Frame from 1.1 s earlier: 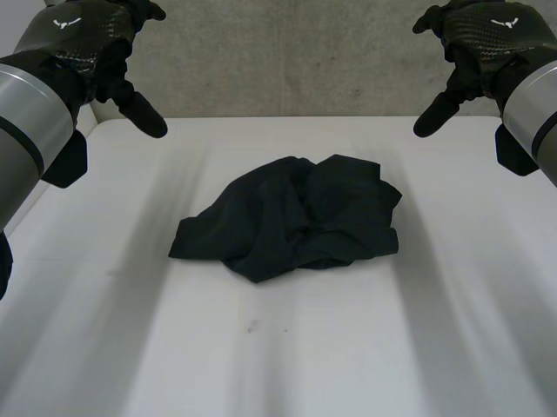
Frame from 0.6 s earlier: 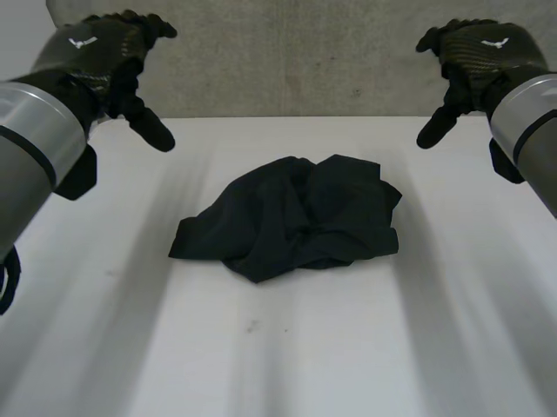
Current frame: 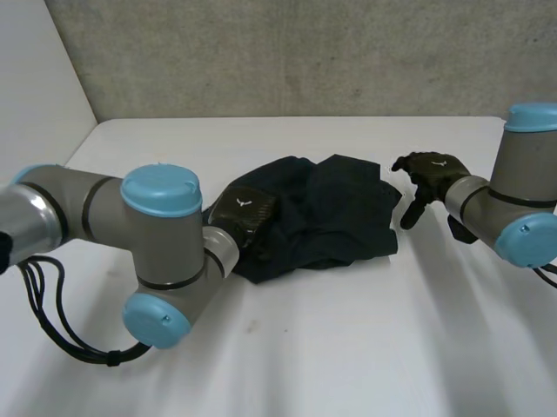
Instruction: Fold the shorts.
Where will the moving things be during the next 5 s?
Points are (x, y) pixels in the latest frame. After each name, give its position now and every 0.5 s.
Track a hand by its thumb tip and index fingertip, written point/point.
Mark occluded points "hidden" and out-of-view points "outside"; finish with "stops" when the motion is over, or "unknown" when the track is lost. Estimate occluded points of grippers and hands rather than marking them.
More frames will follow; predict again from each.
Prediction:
dark shorts: (294, 217) (275, 222) (267, 227) (278, 236) (274, 238) (259, 236) (280, 56) (280, 217) (285, 228) (285, 228) (270, 190)
left robot hand: (263, 255)/(279, 213) (202, 245)/(213, 213) (189, 234)/(198, 208) (249, 225)/(258, 195) (238, 211)/(248, 181) (180, 195)/(189, 167) outside (189, 255)/(202, 228) (174, 263)/(179, 182) (200, 260)/(202, 207) (158, 175)/(168, 152)
right robot hand: (405, 226)/(393, 169) (376, 233)/(366, 192) (356, 232)/(342, 200) (350, 220)/(323, 183) (350, 208)/(322, 173) (354, 196)/(333, 167) outside (362, 262)/(341, 232) (387, 289)/(359, 212) (374, 303)/(355, 239) (389, 191)/(370, 156)

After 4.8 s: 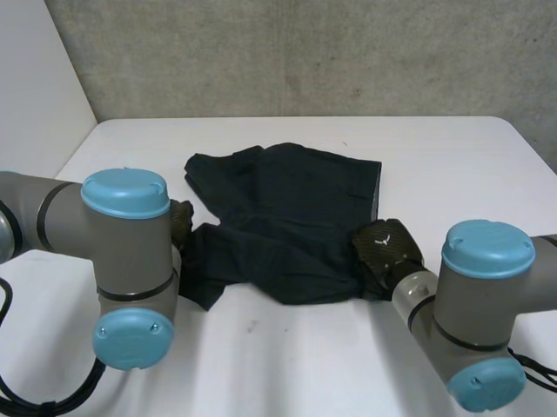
dark shorts: (284, 228) (260, 145) (277, 111) (284, 153) (285, 230) (288, 270) (294, 256) (299, 241) (306, 233) (318, 236) (318, 244)
left robot hand: (185, 251)/(190, 228) (131, 100)/(145, 76) outside outside outside (166, 329)/(178, 300) (180, 290)/(195, 244) (193, 252)/(212, 187) (205, 239)/(234, 168) (212, 253)/(239, 177) (221, 233)/(234, 143)
right robot hand: (372, 288)/(355, 252) (407, 94)/(386, 59) outside outside outside (399, 324)/(380, 301) (405, 292)/(387, 266) (411, 260)/(393, 231) (417, 248)/(400, 219) (374, 243)/(355, 213) (326, 218)/(301, 168)

